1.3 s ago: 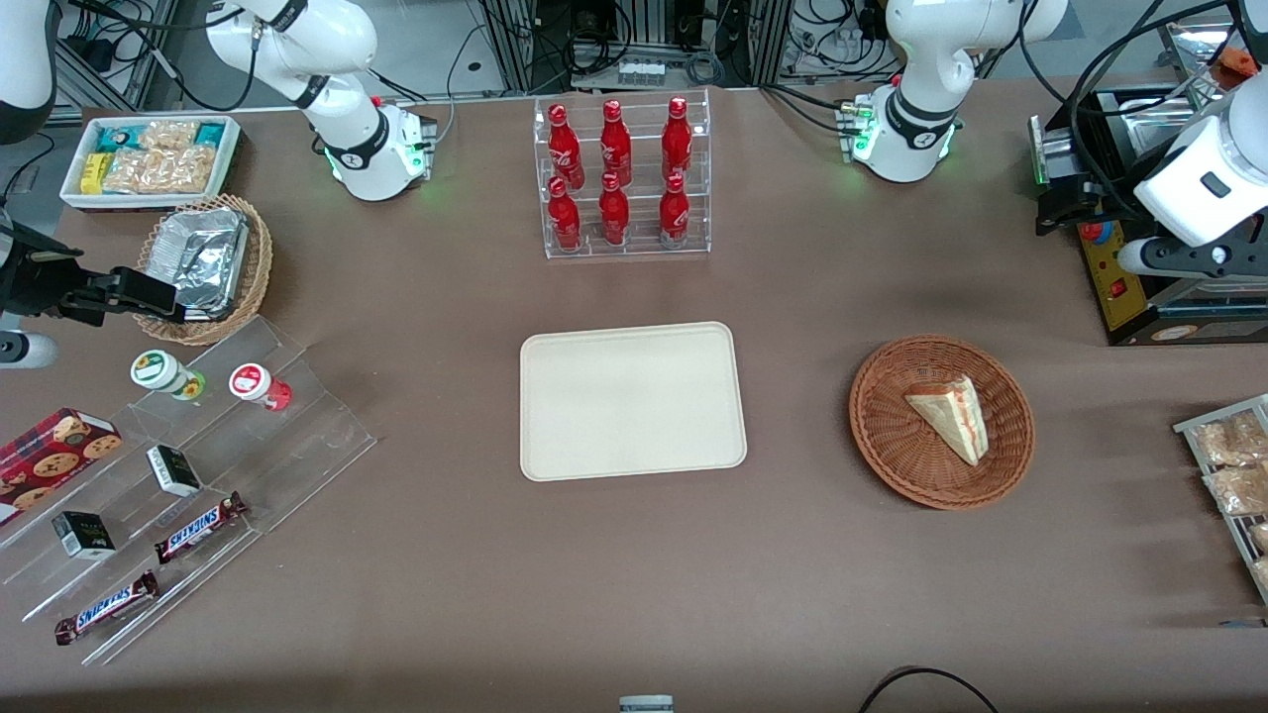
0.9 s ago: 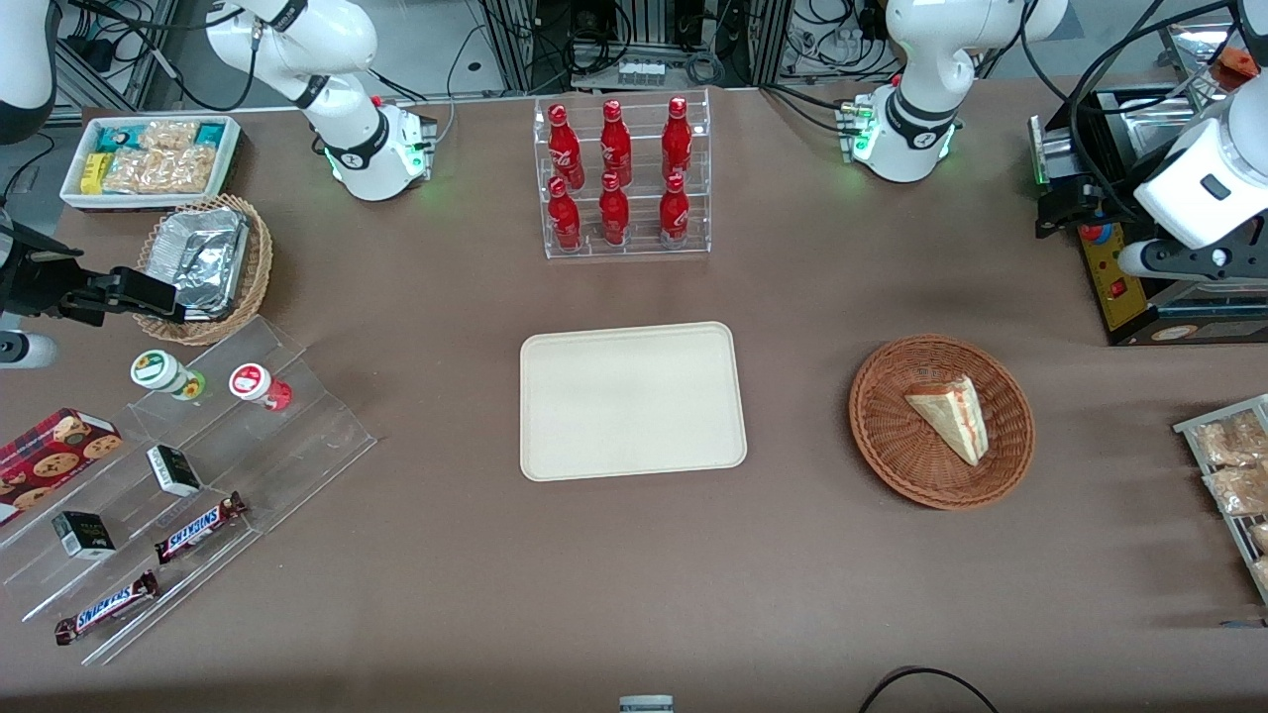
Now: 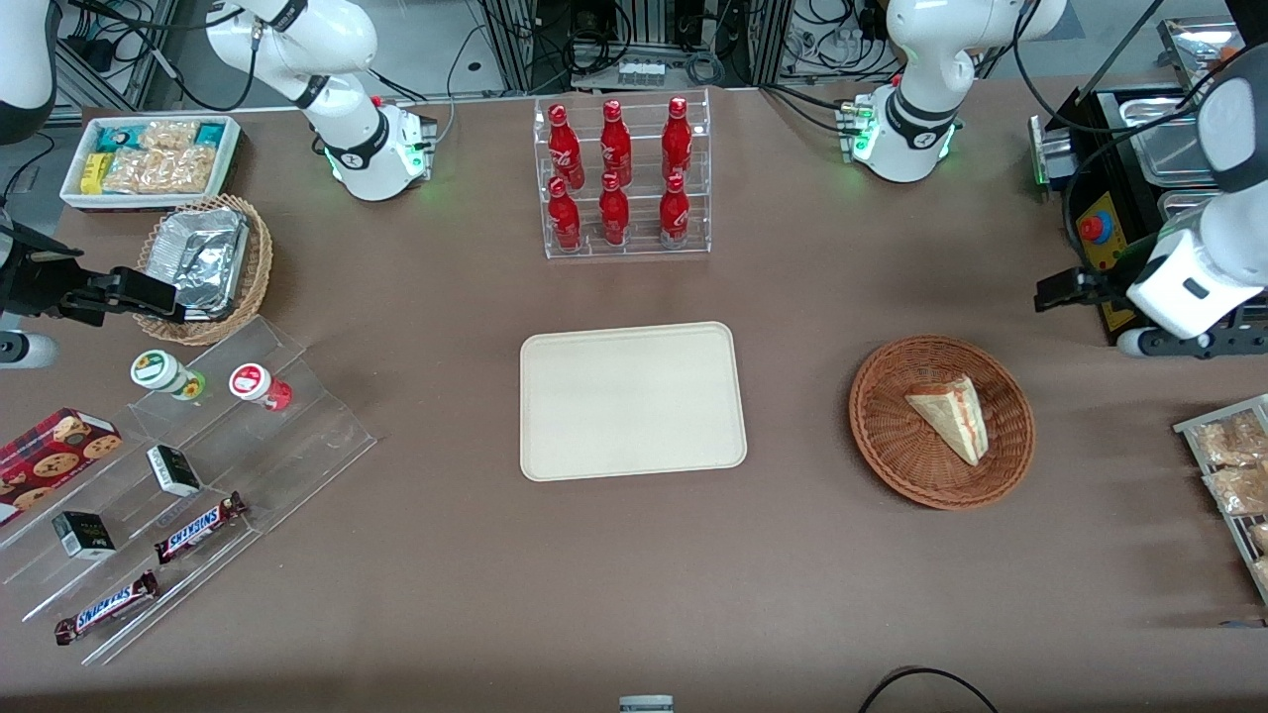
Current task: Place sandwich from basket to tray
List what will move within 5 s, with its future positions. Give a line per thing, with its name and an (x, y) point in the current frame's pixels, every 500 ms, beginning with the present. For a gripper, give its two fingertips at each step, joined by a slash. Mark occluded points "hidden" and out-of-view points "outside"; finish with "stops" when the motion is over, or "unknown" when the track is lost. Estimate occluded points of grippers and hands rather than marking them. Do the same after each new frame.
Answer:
wrapped triangular sandwich: (953, 416) (953, 416) (953, 416) (953, 416) (953, 416) (953, 416) (953, 416) (956, 414) (925, 415) (853, 420) (772, 424)
gripper: (1038, 306)/(1108, 304) (1006, 341)/(1069, 333) (986, 381)/(1035, 356) (954, 408)/(992, 372) (947, 408)/(987, 375) (940, 411)/(979, 379) (933, 413)/(973, 383) (941, 406)/(959, 392) (952, 392)/(961, 386) (882, 390)/(891, 387) (768, 391)/(778, 390)

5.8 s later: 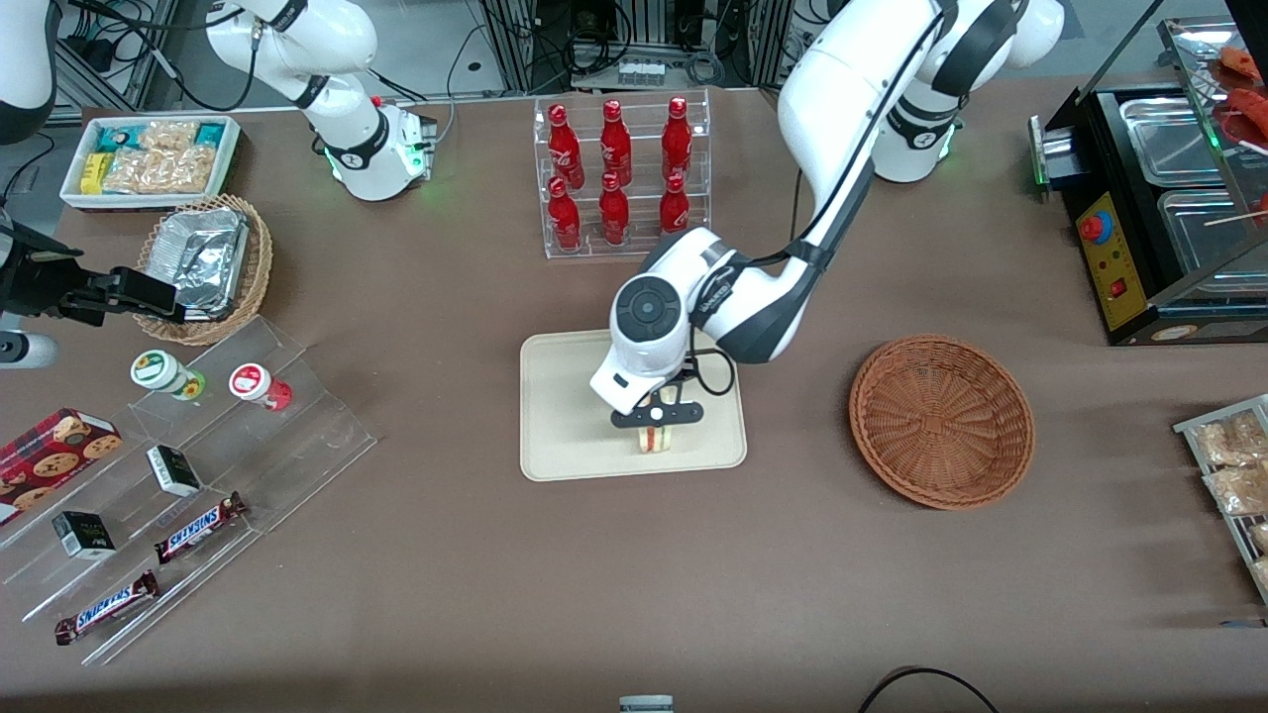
gripper: (651, 385)/(660, 384) (639, 382)/(648, 381) (638, 382)/(647, 380) (639, 382)/(648, 380) (619, 386)/(661, 378) (608, 389)/(661, 380) (626, 396)/(682, 386) (706, 413)/(769, 408) (828, 409)/(897, 409) (914, 391)/(985, 395) (986, 350)/(1059, 355)

